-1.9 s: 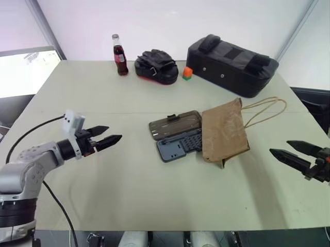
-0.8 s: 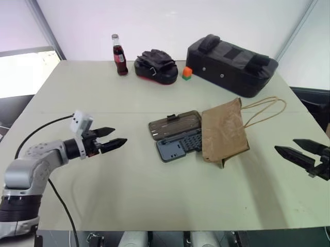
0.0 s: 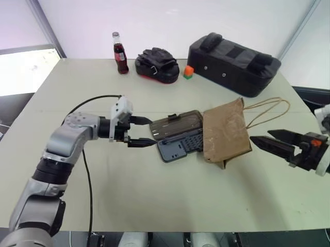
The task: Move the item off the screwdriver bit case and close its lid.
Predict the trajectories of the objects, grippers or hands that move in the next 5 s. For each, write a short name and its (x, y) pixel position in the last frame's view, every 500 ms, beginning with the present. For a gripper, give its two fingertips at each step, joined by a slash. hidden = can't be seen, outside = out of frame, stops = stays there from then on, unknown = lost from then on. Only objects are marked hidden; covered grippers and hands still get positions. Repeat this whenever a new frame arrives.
brown paper bag: (226, 131) (226, 131) (224, 127) (253, 112) (286, 120) (293, 121) (293, 121) (295, 122) stops
left gripper: (153, 122)/(157, 142) (153, 125)/(158, 146) (150, 125)/(158, 145) (150, 124)/(158, 144) (160, 125)/(167, 146) (160, 127)/(166, 149) (149, 119)/(156, 138) (143, 114)/(152, 131) (155, 113)/(162, 129) (157, 115)/(164, 132) (159, 108)/(166, 123)
right gripper: (267, 131)/(250, 137) (250, 140)/(235, 143) (241, 142)/(236, 143) (271, 128)/(269, 130) (301, 132)/(300, 137) (307, 128)/(294, 137) outside (236, 133)/(222, 147) (227, 127)/(212, 145) (221, 135)/(205, 153) (223, 142)/(207, 159)

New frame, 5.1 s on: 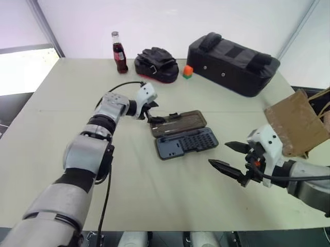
screwdriver bit case: (184, 135) (184, 135) (187, 132) (186, 133) (185, 157) (183, 167) (182, 168) (181, 168) stops
left gripper: (159, 105)/(166, 120) (158, 114)/(166, 128) (161, 120)/(162, 123) (161, 120)/(162, 122) (166, 132)/(167, 134) (167, 138)/(168, 141) (165, 137)/(165, 143) (165, 134)/(163, 145) (164, 131)/(161, 148) (160, 148)/(158, 162) (155, 172)/(154, 179)
right gripper: (224, 144)/(208, 160) (224, 144)/(207, 160) (225, 144)/(207, 159) (226, 144)/(208, 159) (231, 147)/(214, 162) (233, 146)/(216, 161) (233, 144)/(216, 160) (232, 144)/(216, 160) (232, 144)/(216, 160) (228, 137)/(213, 154) (223, 129)/(211, 146)

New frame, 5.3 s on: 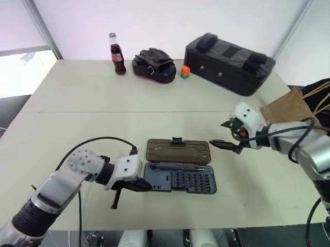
brown paper bag: (295, 122) (293, 121) (290, 120) (287, 121) (290, 121) (294, 121) stops
screwdriver bit case: (179, 166) (179, 166) (178, 166) (176, 166) (180, 161) (181, 157) (180, 156) (179, 156) (178, 155) (179, 156) (180, 158)
left gripper: (152, 186)/(152, 189) (155, 180)/(155, 182) (159, 174)/(158, 176) (157, 173)/(156, 175) (158, 172)/(157, 174) (160, 170)/(160, 172) (163, 166)/(162, 168) (163, 125)/(162, 127) (163, 130)/(163, 132) (165, 133)/(165, 135) (171, 132)/(170, 134)
right gripper: (220, 125)/(209, 142) (209, 126)/(200, 143) (199, 129)/(192, 144) (192, 138)/(190, 144) (197, 135)/(197, 137) (203, 130)/(204, 132) (204, 130)/(205, 132) (205, 130)/(206, 133) (204, 129)/(205, 132) (206, 129)/(204, 135) (213, 126)/(205, 143)

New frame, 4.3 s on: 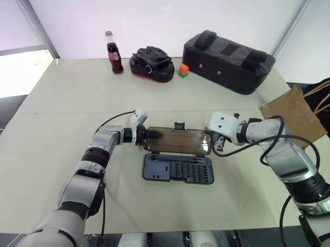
screwdriver bit case: (178, 155) (179, 157) (180, 159) (180, 158) (179, 158) (179, 158) (178, 158) (179, 160) (179, 155) (180, 149) (182, 144)
left gripper: (163, 134)/(162, 136) (168, 132)/(168, 134) (171, 129)/(170, 130) (162, 126)/(161, 127) (156, 161)/(154, 163) (159, 176)/(158, 178) (158, 176)/(157, 178) (159, 176)/(158, 178) (159, 154)/(158, 156) (158, 119)/(158, 121) (149, 106)/(149, 107)
right gripper: (204, 130)/(204, 132) (211, 127)/(204, 140) (217, 124)/(206, 145) (220, 122)/(209, 140) (212, 120)/(204, 136) (206, 120)/(200, 136) (197, 124)/(193, 139) (192, 134)/(191, 140) (192, 131)/(192, 133) (196, 124)/(197, 127) (198, 119)/(199, 123)

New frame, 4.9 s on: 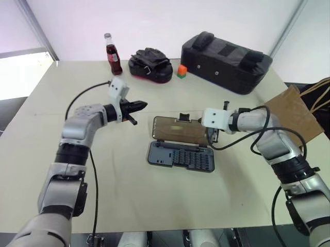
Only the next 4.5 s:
screwdriver bit case: (181, 144) (182, 146) (183, 148) (185, 153) (187, 160) (187, 160) (189, 160) (188, 160) stops
left gripper: (147, 103)/(147, 105) (156, 116)/(156, 118) (165, 128)/(164, 130) (171, 139)/(170, 141) (177, 152)/(176, 154) (190, 104)/(189, 107) (184, 136)/(183, 138) (187, 134)/(187, 136) (189, 129)/(188, 131) (190, 126)/(189, 128)
right gripper: (198, 120)/(199, 122) (199, 114)/(197, 126) (200, 109)/(195, 131) (208, 124)/(203, 142) (217, 145)/(211, 154) (194, 173)/(194, 177) (185, 177)/(186, 179) (186, 176)/(186, 178) stops

